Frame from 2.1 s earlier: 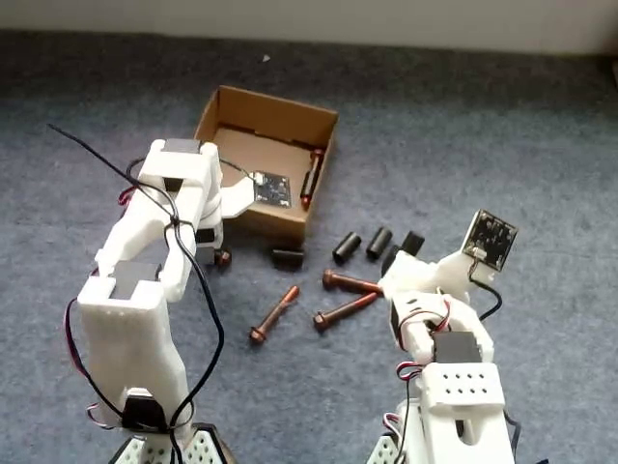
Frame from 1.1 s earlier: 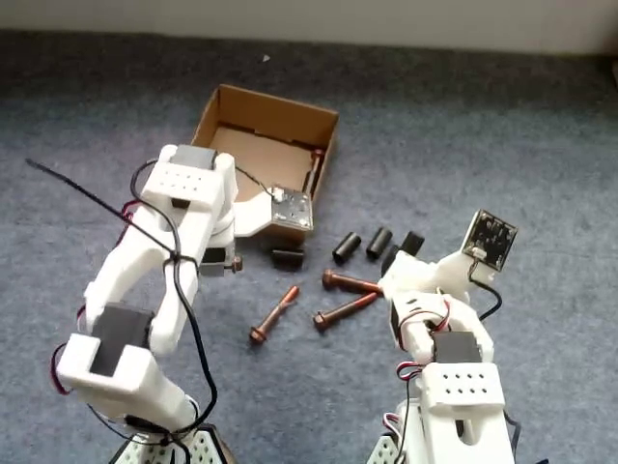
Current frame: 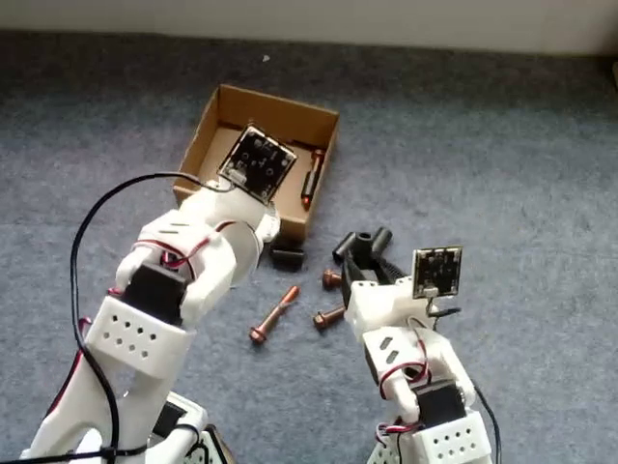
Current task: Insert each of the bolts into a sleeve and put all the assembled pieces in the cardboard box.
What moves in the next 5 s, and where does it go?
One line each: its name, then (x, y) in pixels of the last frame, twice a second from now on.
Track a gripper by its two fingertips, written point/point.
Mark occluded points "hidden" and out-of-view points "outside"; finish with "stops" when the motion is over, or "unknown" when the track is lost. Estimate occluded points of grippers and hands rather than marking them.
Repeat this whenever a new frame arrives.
copper bolt: hidden (252, 212) (274, 241) (265, 235) (255, 229) (252, 233) (252, 238) (253, 247) (263, 268) (278, 251) (293, 235)
black sleeve: (362, 248) (309, 276) (292, 280) hidden hidden hidden hidden hidden (262, 269) (277, 253) (293, 237)
left gripper: (248, 207)/(260, 212) (246, 198)/(267, 204) (268, 222)/(295, 230) (256, 216)/(283, 221) (243, 210)/(272, 213) (239, 214)/(269, 216) (238, 220)/(267, 223) (237, 225)/(271, 232) (239, 221)/(293, 248) (199, 235)/(253, 248) (159, 249)/(212, 247)
right gripper: (348, 251)/(373, 254) (295, 283)/(320, 277) (279, 289)/(300, 274) (266, 289)/(287, 264) (254, 288)/(273, 255) (251, 287)/(270, 252) (252, 286)/(270, 251) (253, 286)/(271, 251) (259, 289)/(281, 251) (269, 263)/(293, 241) (279, 238)/(304, 230)

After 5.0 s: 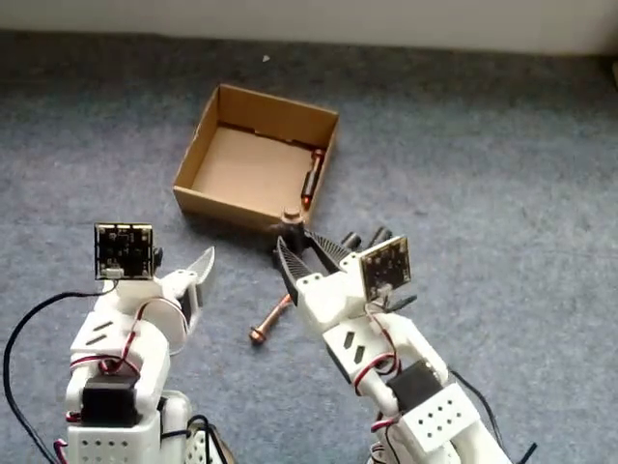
copper bolt with black sleeve: (312, 179) (312, 179) (312, 179) (317, 174) (322, 169) (323, 169) hidden (323, 169) stops
copper bolt: (293, 235) (287, 175) (291, 186) (297, 189) (303, 187) stops
black sleeve: (293, 237) (287, 174) (290, 185) (295, 188) (301, 185) stops
left gripper: (159, 249)/(212, 247) (146, 246)/(201, 244) stops
right gripper: (279, 238)/(304, 230) (274, 179)/(296, 176) (280, 194)/(302, 191) (305, 199)/(324, 197) (331, 197)/(352, 198) (334, 208)/(369, 204) (296, 245)/(330, 229) (277, 269)/(307, 246) (275, 272)/(301, 247) (272, 269)/(296, 245) (276, 268)/(293, 247)

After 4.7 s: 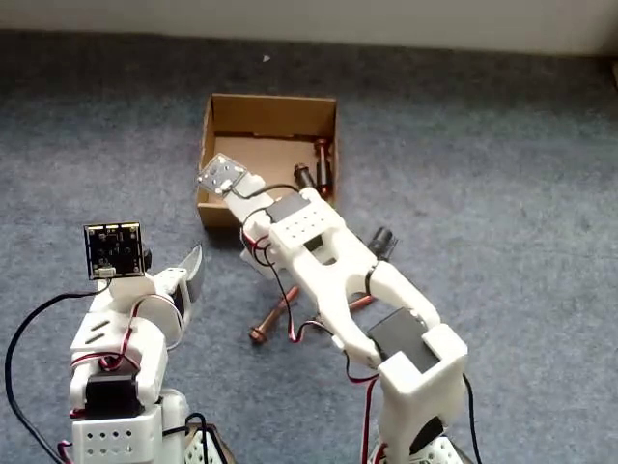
copper bolt: (274, 315) (274, 315) (276, 316) (277, 317) (277, 317) (277, 317) (277, 317) (277, 317) (277, 317) (275, 315) (272, 287)
black sleeve: hidden hidden hidden hidden hidden hidden (375, 263) (406, 251) (419, 251) stops
left gripper: (146, 248)/(200, 246) (146, 248)/(200, 246) (146, 248)/(200, 246) (146, 248)/(200, 246) (162, 254)/(214, 255) (197, 260)/(246, 274) (232, 267)/(279, 293) (255, 282)/(289, 313) (273, 295)/(308, 322) (276, 302)/(289, 310) (267, 285)/(278, 293)
right gripper: (269, 268)/(294, 245) (280, 268)/(293, 249) (286, 276)/(300, 259) (302, 280)/(318, 267) (344, 265)/(364, 261) (353, 262)/(374, 262) (361, 259)/(384, 264) (391, 245)/(414, 253) (405, 244)/(428, 254) stops

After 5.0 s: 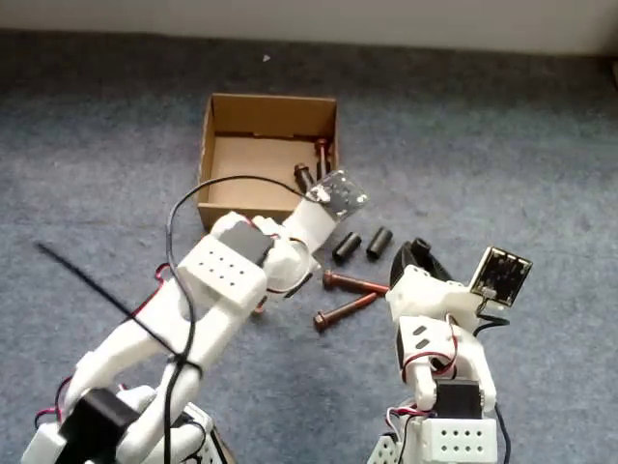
copper bolt: (272, 287) hidden hidden hidden hidden hidden (196, 262) stops
left gripper: (267, 285)/(278, 293) (235, 289)/(246, 297) (193, 289)/(206, 296) (176, 281)/(190, 289) (213, 272)/(227, 279) (238, 263)/(252, 271) (170, 258)/(212, 272) (155, 247)/(200, 268) (159, 243)/(193, 273) (181, 252)/(198, 295) (197, 250)/(205, 280)

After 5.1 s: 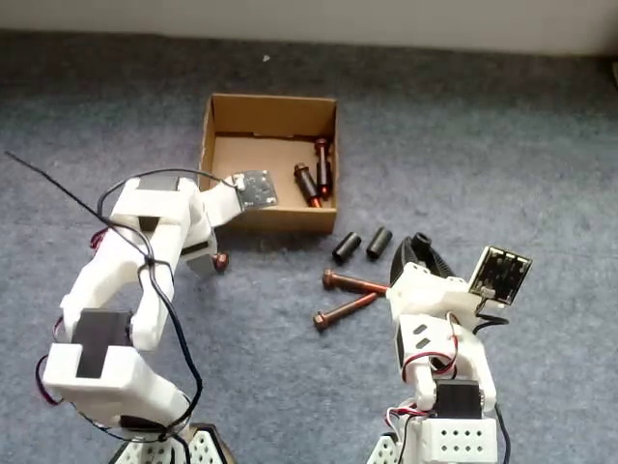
copper bolt: (196, 258) (205, 256) (215, 254) hidden hidden (243, 170) (265, 200) (272, 213) (274, 218) (267, 216) (268, 218)
black sleeve: (420, 246) (420, 246) (420, 246) (413, 246) (351, 264) (294, 267) (279, 259) (280, 259) hidden (279, 259) (279, 259)
left gripper: (200, 248)/(206, 275) (211, 248)/(215, 269) (221, 248)/(224, 263) (213, 241)/(217, 252) (206, 200)/(219, 207) (230, 170)/(248, 176) (259, 192)/(277, 198) (265, 203)/(286, 209) (269, 208)/(288, 214) (261, 206)/(280, 212) (259, 206)/(282, 211)
right gripper: (407, 239)/(429, 249) (407, 239)/(429, 249) (407, 239)/(429, 249) (399, 239)/(422, 249) (336, 261)/(362, 259) (281, 268)/(304, 255) (266, 270)/(286, 242) stops

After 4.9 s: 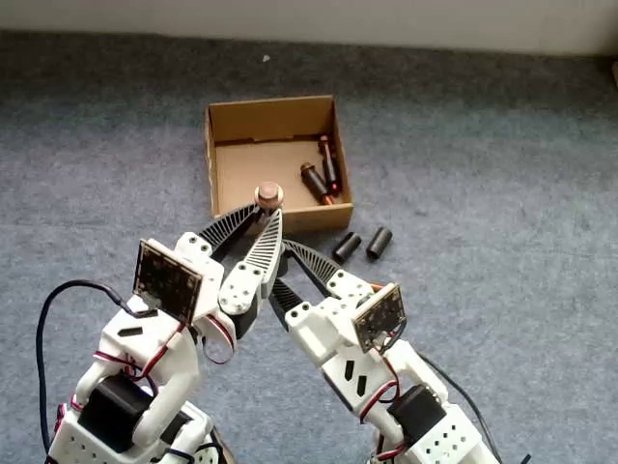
copper bolt: (267, 218) (269, 221) (274, 242) (278, 246) (278, 250) (290, 251) (305, 251) (346, 234) (327, 192) (306, 185) (284, 178)
black sleeve: (279, 259) (280, 260) (277, 260) (277, 260) (277, 259) (290, 256) (305, 253) (345, 235) (327, 193) (306, 188) (284, 184)
left gripper: (259, 205)/(281, 210) (262, 209)/(284, 215) (265, 228)/(288, 235) (269, 234)/(292, 241) (269, 231)/(297, 242) (240, 221)/(266, 231) (205, 211)/(225, 216) (186, 246)/(194, 247) (191, 250)/(199, 252) (193, 253)/(201, 254) (195, 255)/(202, 257)
right gripper: (267, 271)/(285, 241) (268, 272)/(287, 241) (271, 272)/(290, 239) (273, 273)/(293, 238) (273, 273)/(296, 239) (281, 261)/(306, 237) (290, 246)/(318, 235) (328, 224)/(357, 225) (311, 184)/(339, 187) (306, 189)/(338, 187) (301, 195)/(337, 188)

